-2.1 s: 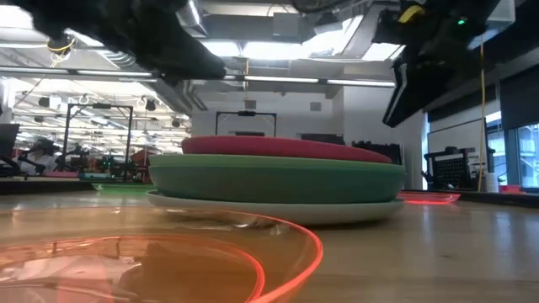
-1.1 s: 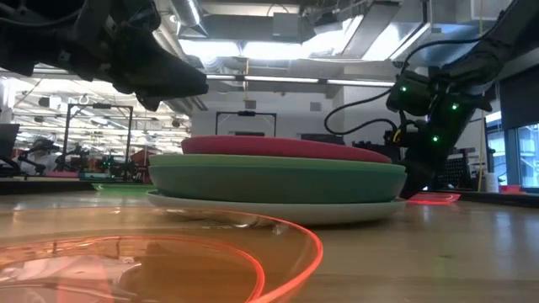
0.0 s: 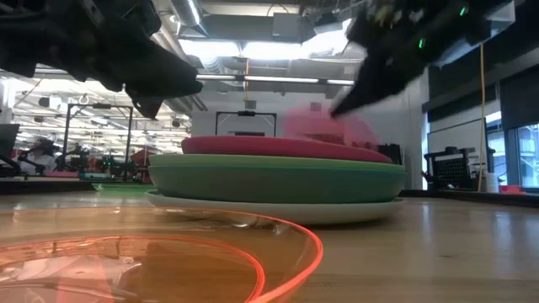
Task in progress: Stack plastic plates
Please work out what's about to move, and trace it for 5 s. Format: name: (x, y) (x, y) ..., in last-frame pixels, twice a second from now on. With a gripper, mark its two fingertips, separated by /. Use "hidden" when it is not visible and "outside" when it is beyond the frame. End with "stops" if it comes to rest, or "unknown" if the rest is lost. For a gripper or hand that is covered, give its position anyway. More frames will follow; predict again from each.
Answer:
translucent pink plate: (331, 140) (313, 94) hidden hidden hidden hidden hidden hidden hidden hidden hidden
translucent orange plate: (114, 268) (114, 268) (114, 268) (114, 268) (114, 268) (107, 263) (97, 215) (97, 109) (140, 70) (273, 90) hidden
robot's left gripper: (200, 85)/(194, 74) (149, 73)/(135, 57) (41, 41)/outside outside outside outside outside outside outside outside outside
robot's right gripper: (331, 115)/(331, 115) (345, 48)/(344, 48) (324, 91)/(319, 102) outside (374, 160)/(294, 149) outside/(257, 275) outside (116, 25)/(116, 25) outside (315, 32)/(315, 32) (291, 148)/(291, 148)

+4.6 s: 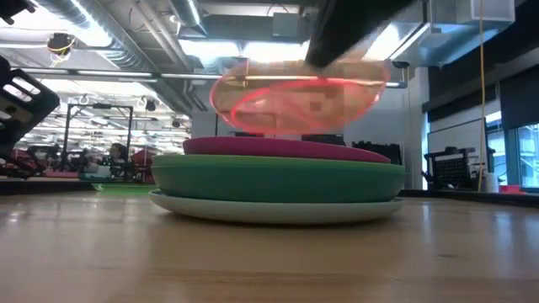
translucent green plate: (132, 187) (132, 187) (132, 187) (132, 187) (132, 187) (135, 186) (138, 185) (179, 162) (243, 97) (273, 104) (287, 124)
robot's left gripper: outside outside (55, 87)/(16, 63) (159, 90)/(153, 80) (153, 139)/(156, 141) (141, 187)/(144, 191) (142, 192)/(143, 194) (173, 151)/(173, 151) (232, 73)/(232, 73) (241, 59)/(240, 59) (243, 109)/(241, 108)
robot's right gripper: (314, 68)/(314, 68) (279, 151)/(279, 150) (286, 76)/(284, 68) (397, 92)/(392, 89) (432, 157)/(429, 157) (427, 167)/(424, 163) (423, 198)/(419, 195) (434, 207)/(430, 207) (423, 197)/(419, 195) (430, 205)/(425, 201) (421, 195)/(416, 190)

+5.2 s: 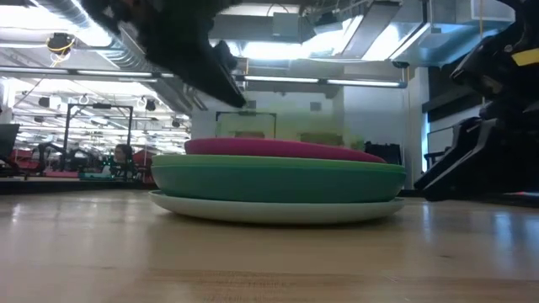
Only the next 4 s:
robot's left gripper: (240, 104)/(233, 99) (210, 54)/(200, 48) (187, 90)/(181, 87) (168, 91)/(165, 89) (156, 92)/(155, 92) (145, 86)/(144, 86) (144, 80)/(143, 79) stops
robot's right gripper: (422, 195)/(415, 188) (414, 125)/(406, 124) (380, 126)/(375, 129) (379, 115)/(379, 115) (401, 92)/(401, 93) (414, 95)/(414, 95) stops

